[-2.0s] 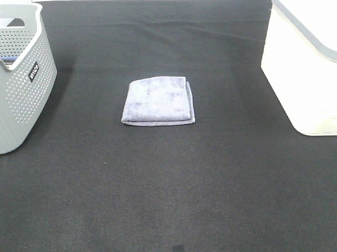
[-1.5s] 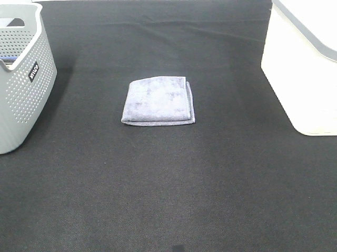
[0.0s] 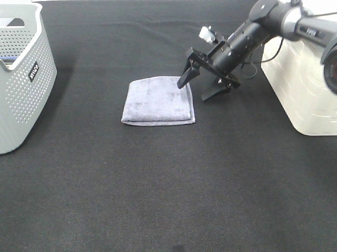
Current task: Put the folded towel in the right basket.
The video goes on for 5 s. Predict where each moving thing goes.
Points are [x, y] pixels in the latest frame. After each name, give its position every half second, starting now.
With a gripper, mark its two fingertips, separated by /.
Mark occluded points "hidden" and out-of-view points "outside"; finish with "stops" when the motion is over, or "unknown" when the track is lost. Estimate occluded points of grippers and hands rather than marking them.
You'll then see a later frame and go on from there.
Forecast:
folded lavender towel: [158, 101] [158, 101] [158, 101] [164, 92] [191, 46] [256, 15] [312, 2] [336, 6] hidden hidden hidden
black robot gripper: [179, 87]/[203, 99] [171, 93]/[195, 102] [169, 98]/[186, 104] [175, 87]/[179, 88] [195, 26]/[199, 27] outside outside outside outside outside outside

